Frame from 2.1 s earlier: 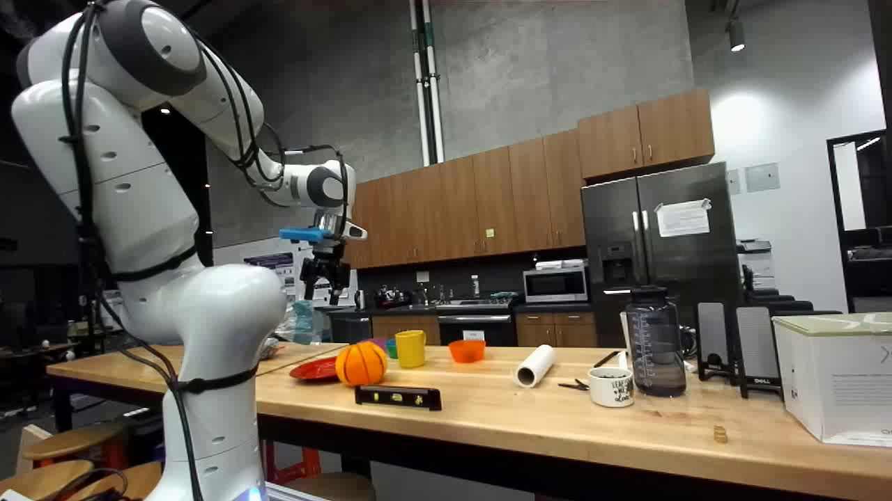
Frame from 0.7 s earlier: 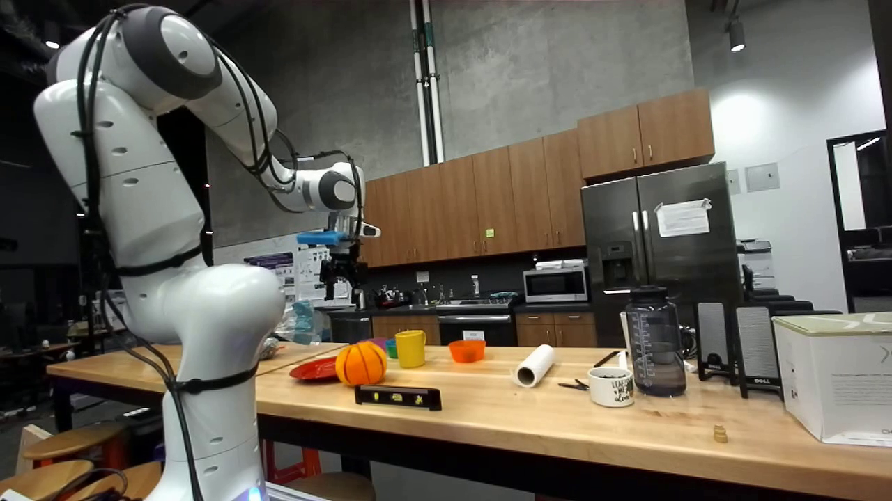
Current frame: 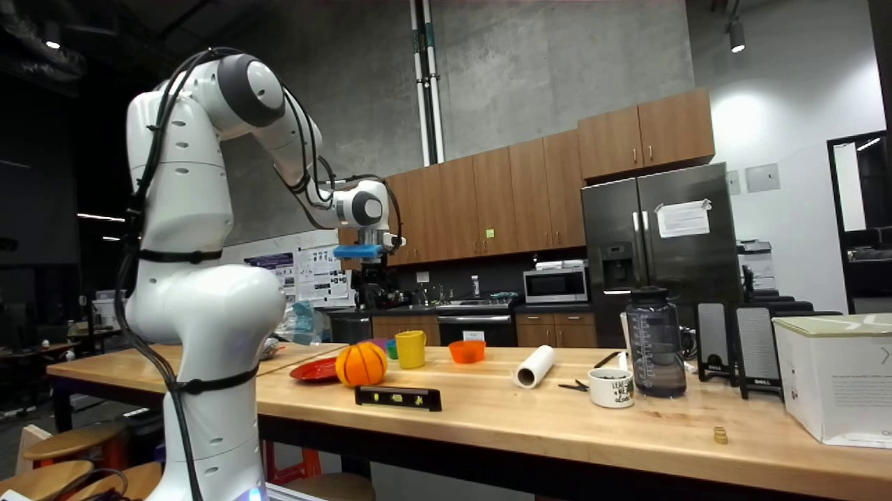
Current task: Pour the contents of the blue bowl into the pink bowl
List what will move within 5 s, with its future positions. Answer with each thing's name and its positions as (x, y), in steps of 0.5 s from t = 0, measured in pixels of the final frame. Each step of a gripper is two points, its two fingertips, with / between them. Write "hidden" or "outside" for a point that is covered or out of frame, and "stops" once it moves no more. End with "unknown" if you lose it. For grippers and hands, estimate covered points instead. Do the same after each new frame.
gripper: (389, 309)/(364, 307) (398, 307)/(373, 306) (398, 308)/(373, 306) (397, 309)/(373, 307) (394, 310)/(369, 308) (399, 309)/(375, 308) (404, 313)/(381, 312) (411, 324)/(388, 323) (415, 333)/(392, 333) (418, 341)/(395, 340) (418, 343)/(397, 342)

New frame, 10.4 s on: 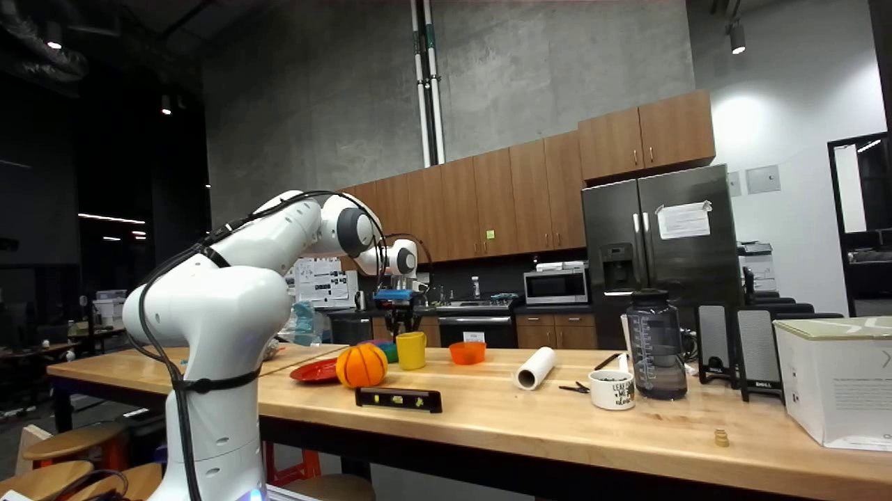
gripper: (408, 344)/(396, 343) (402, 344)/(402, 344) (401, 344)/(401, 344) (400, 335)/(399, 335) (396, 338)/(396, 338) (400, 346)/(392, 345) (404, 347)/(385, 345) (404, 352)/(390, 351) (398, 351)/(397, 350) (397, 343)/(396, 343) (395, 330)/(394, 330)

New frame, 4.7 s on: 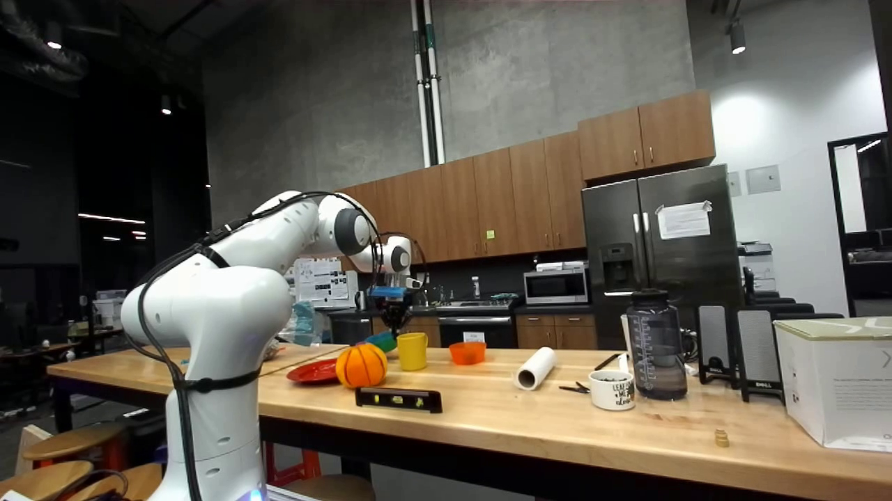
teal blue bowl: (381, 344) (380, 332) (378, 321) (369, 323) stops
gripper: (396, 339)/(395, 339) (395, 326)/(393, 326) (392, 314)/(390, 315) (381, 313)/(380, 313) stops

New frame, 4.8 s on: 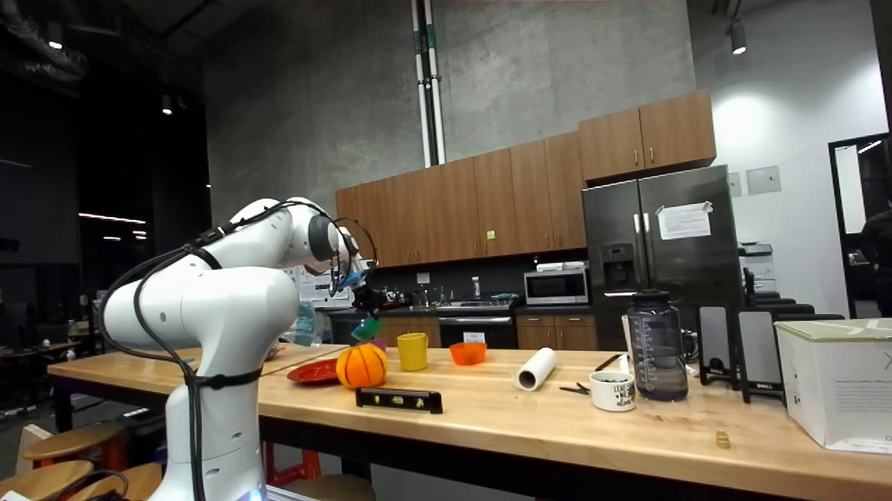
teal blue bowl: (367, 328) (371, 323) (377, 319) (375, 317) (380, 316) (383, 315) (385, 314) stops
gripper: (378, 319)/(377, 319) (380, 314)/(379, 314) (387, 308)/(386, 309) (384, 306)/(383, 306) (388, 304)/(388, 305) stops

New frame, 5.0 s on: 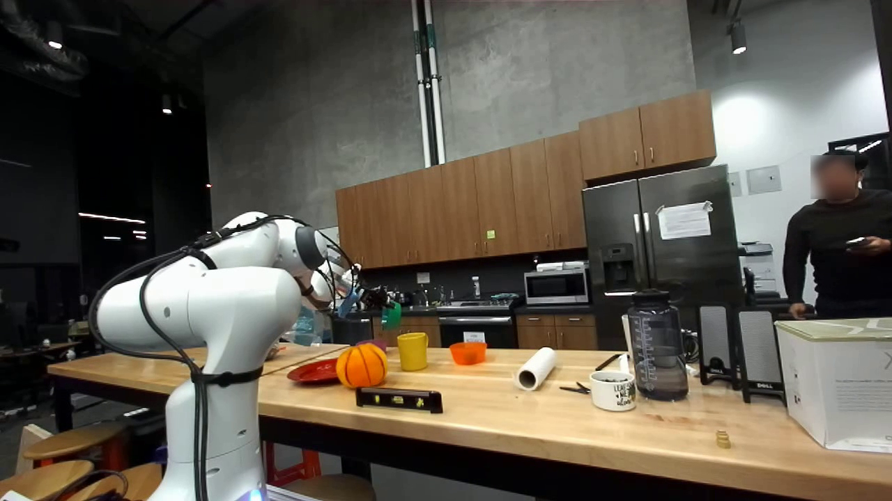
teal blue bowl: (390, 316) (390, 316) (386, 315) (381, 315) (376, 315) (374, 314) (372, 313) stops
gripper: (395, 305)/(394, 306) (394, 305)/(393, 306) (389, 306)/(389, 307) (386, 305)/(385, 306) (379, 304)/(378, 305) (375, 303)/(374, 304) (375, 305)/(374, 306) (373, 303)/(372, 304) stops

